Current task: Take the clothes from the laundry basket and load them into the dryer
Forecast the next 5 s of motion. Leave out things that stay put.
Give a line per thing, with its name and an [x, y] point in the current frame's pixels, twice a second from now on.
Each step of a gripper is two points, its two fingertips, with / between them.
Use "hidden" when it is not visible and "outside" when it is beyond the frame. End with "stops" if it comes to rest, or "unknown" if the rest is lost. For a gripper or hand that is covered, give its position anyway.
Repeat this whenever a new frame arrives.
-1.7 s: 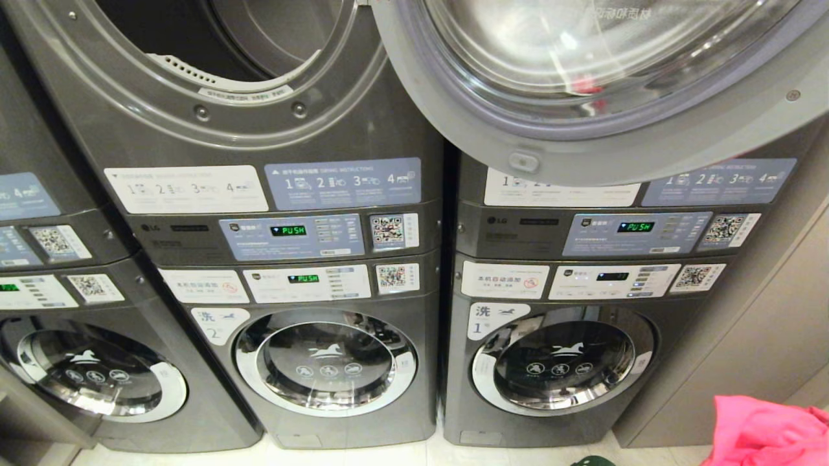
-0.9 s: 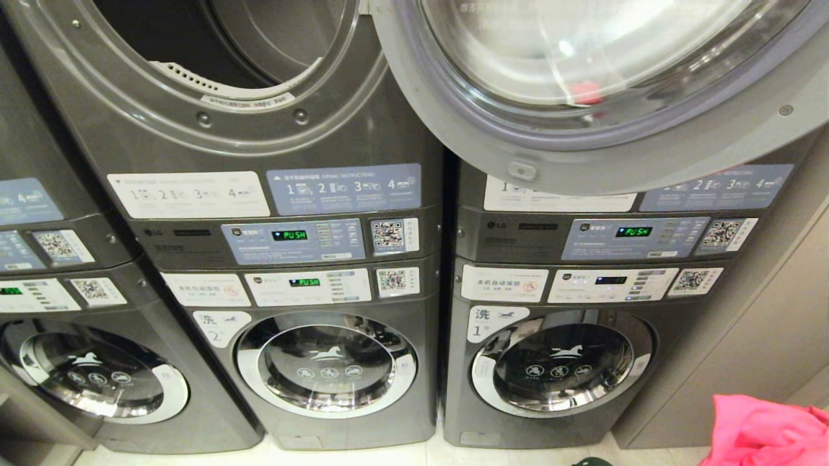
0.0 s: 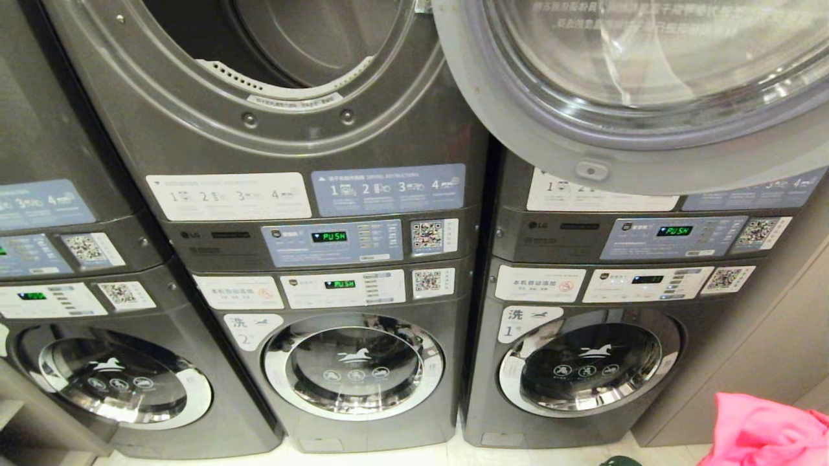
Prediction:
round dryer door: [641, 52] [690, 53] [738, 56] [769, 60] [782, 67] [795, 76] [813, 79] [824, 78] hidden hidden hidden

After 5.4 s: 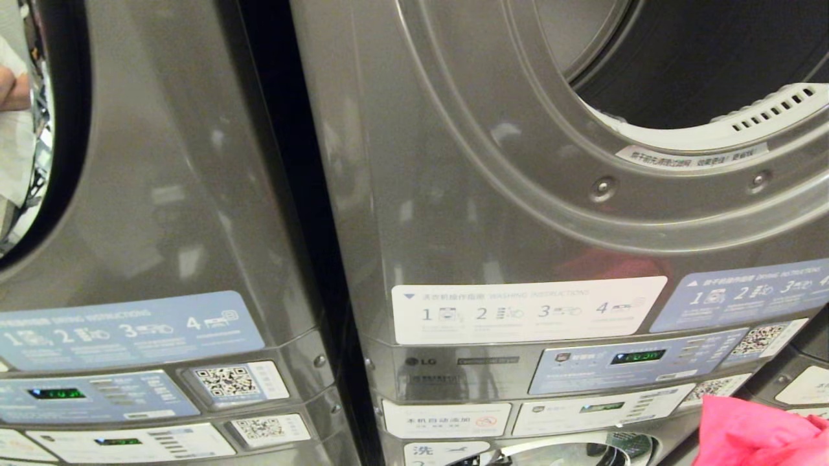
pink garment: [764, 436] [761, 300] [759, 163] [744, 63] [683, 106] [635, 140] stops
right gripper: [734, 432]/[745, 427] [720, 295]/[730, 289] [706, 157]/[716, 152] [694, 47]/[705, 41] outside outside outside outside outside outside outside

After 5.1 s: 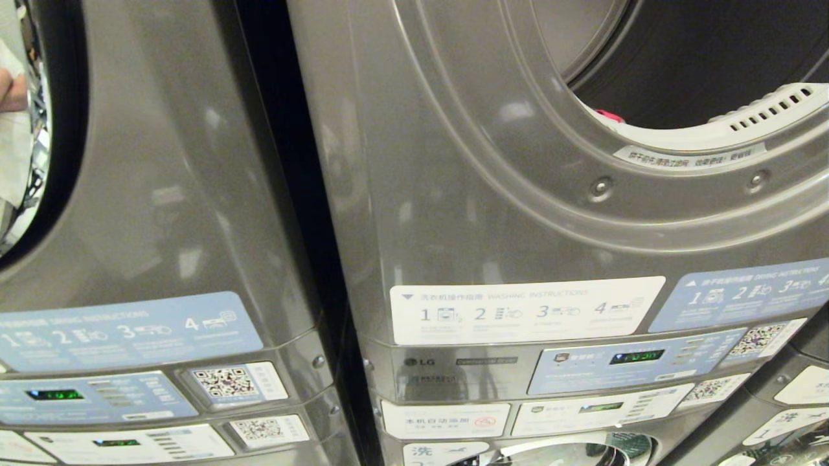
pink garment: [635, 140] [635, 140] [629, 137] [608, 129] [600, 124] [591, 120] [586, 118] [571, 117] [513, 115] [452, 115] [389, 115]
round dryer door: hidden hidden hidden hidden hidden hidden hidden hidden [815, 72] [791, 75] [764, 78]

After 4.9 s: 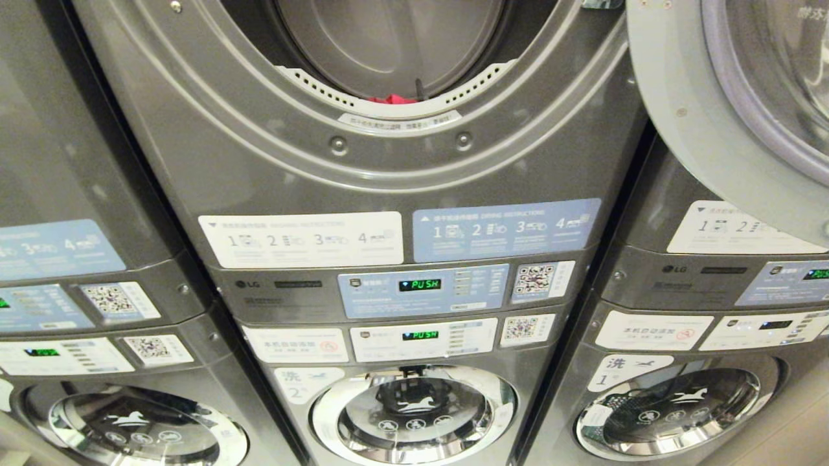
pink garment: [399, 115] [337, 115] [294, 115] [303, 110] [311, 104] stops
round dryer door: [771, 78] [723, 75] [690, 71] [683, 65] [675, 59] stops

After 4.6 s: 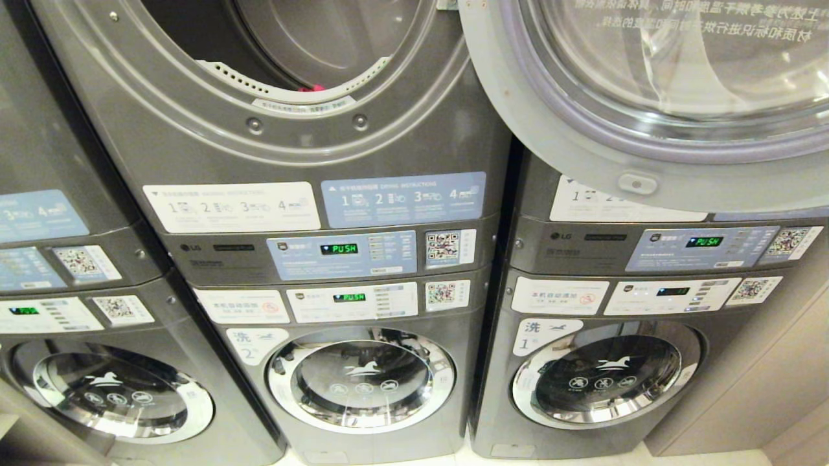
round dryer door: [674, 58] [674, 58] [674, 58] [674, 58] [672, 61] [670, 67] [668, 71] [667, 71] [667, 71] [666, 73] [663, 77]

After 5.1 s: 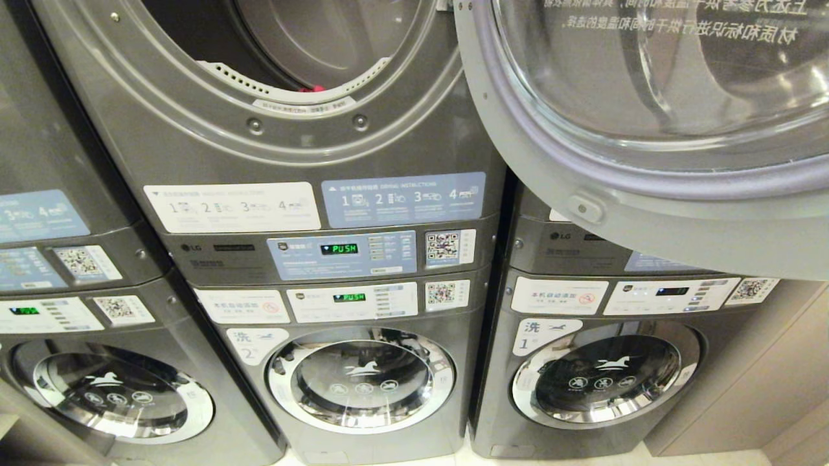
pink garment: [312, 104] [312, 104] [314, 107] [323, 126] [333, 150] [337, 154] [338, 151] [336, 148] hidden hidden hidden
round dryer door: [662, 78] [657, 81] [653, 84] [645, 90] [632, 97] [608, 92] [558, 88] [434, 85] [302, 77] [258, 69] [249, 67]
right gripper: outside outside outside outside outside outside [693, 177]/[707, 156] [543, 183]/[548, 165] [349, 141]/[354, 126] [350, 129]/[353, 118] outside

